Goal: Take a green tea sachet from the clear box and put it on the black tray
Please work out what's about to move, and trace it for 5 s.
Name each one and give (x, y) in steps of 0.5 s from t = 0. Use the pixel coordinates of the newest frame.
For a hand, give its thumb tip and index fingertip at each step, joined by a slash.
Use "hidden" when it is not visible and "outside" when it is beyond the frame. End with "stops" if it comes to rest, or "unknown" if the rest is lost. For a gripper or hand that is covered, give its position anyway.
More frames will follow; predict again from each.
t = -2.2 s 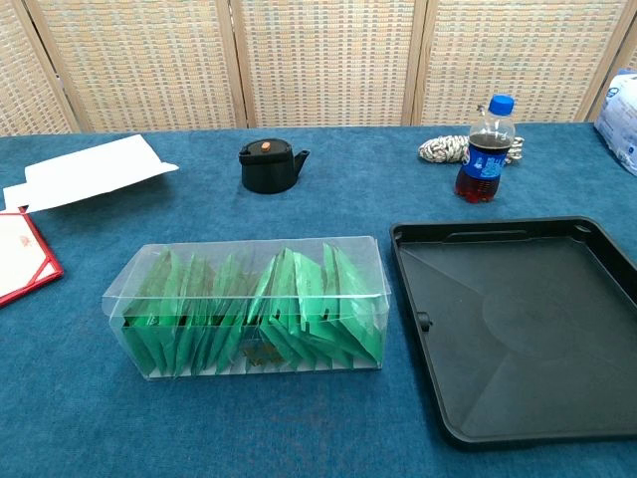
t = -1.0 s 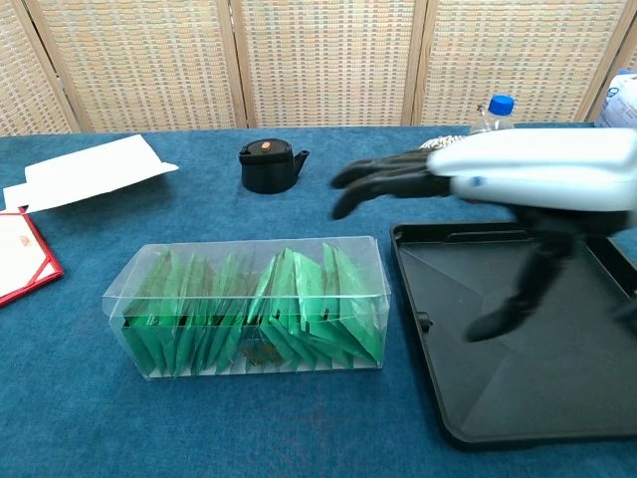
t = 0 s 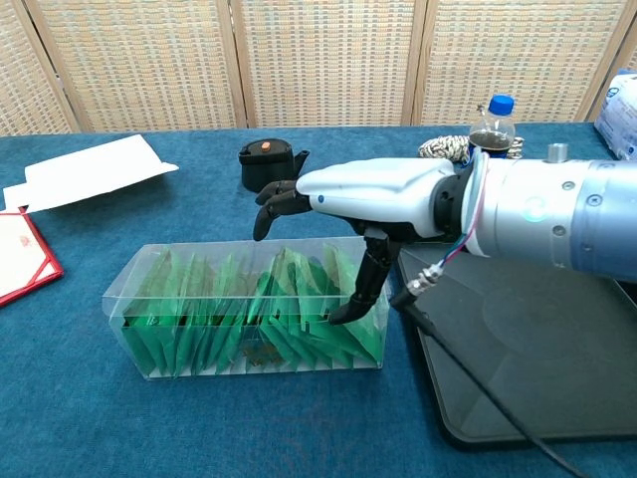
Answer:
clear plastic box with lid: (250, 308) (245, 305) (239, 293) (239, 274) (243, 275) stops
five-fingered robot hand: (330, 320)/(257, 238) (302, 292)/(253, 242) (279, 238)/(251, 215) (267, 175)/(248, 138) (264, 155)/(251, 95) (254, 165)/(215, 100) (279, 240)/(228, 194) (288, 281)/(247, 247) (304, 298)/(267, 272) (317, 307)/(284, 289) (315, 303)/(290, 288)

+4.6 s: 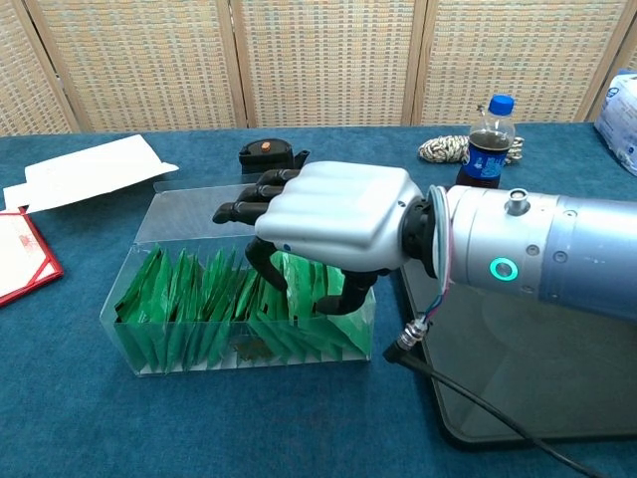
green tea sachet: (302, 296) (303, 296) (305, 296) (306, 297) (303, 295) (302, 282) (287, 238) (322, 157) (450, 179) (501, 254) (483, 328)
five-fingered robot hand: (317, 306)/(285, 289) (315, 303)/(292, 288) (315, 301)/(298, 289) (311, 298)/(301, 291) (302, 293)/(297, 290) (292, 277)/(289, 274) (286, 228)/(283, 224) (337, 145)/(332, 140) (477, 167)/(473, 161) (533, 204)/(498, 187) (562, 15)/(538, 0)

